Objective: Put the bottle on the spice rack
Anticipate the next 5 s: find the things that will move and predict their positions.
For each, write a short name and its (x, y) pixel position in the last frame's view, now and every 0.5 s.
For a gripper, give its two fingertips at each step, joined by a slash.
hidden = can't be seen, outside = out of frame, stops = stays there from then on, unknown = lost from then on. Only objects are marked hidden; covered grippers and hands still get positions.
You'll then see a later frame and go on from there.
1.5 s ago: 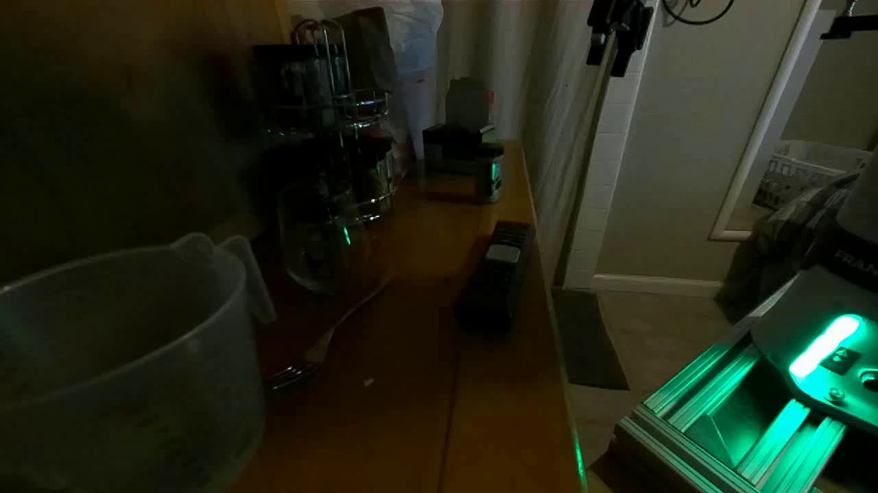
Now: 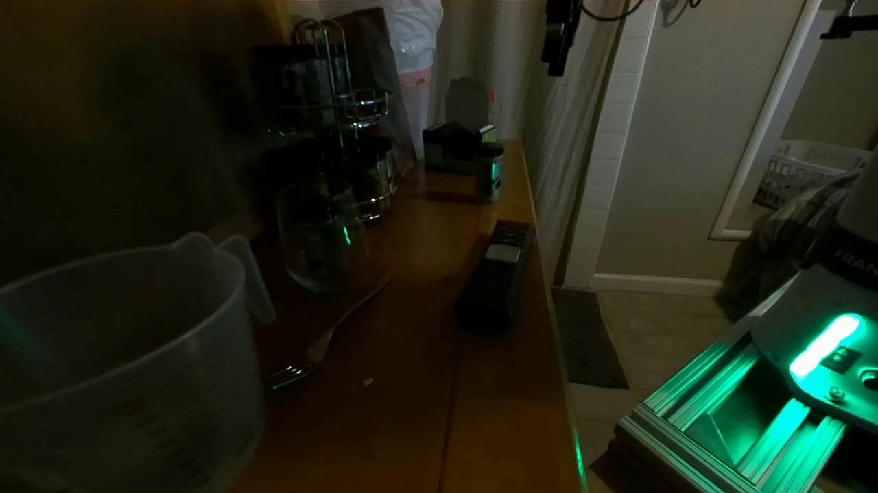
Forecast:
spice bottle with black lid: (488, 173) (488, 173) (488, 173) (487, 173) (486, 173) (485, 168) (469, 99) (425, 9) (375, 25) (365, 49) (367, 68)
gripper: (556, 75)/(551, 64) (549, 76)/(546, 66) (508, 97)/(500, 100) (504, 136)/(495, 146) (503, 157)/(495, 167) (496, 160)/(490, 167) (485, 87)/(481, 91) outside (383, 18)/(385, 19) (373, 47)/(376, 47) (379, 61)/(382, 60)

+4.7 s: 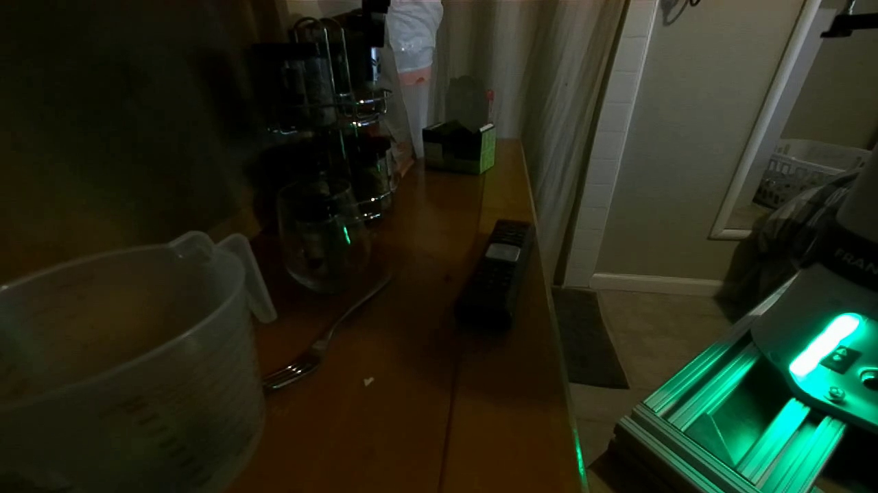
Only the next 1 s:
spice bottle with black lid: (362, 58) (369, 73) (369, 74)
gripper: (375, 49)/(377, 49) (379, 64)/(384, 63) (388, 32)/(394, 26)

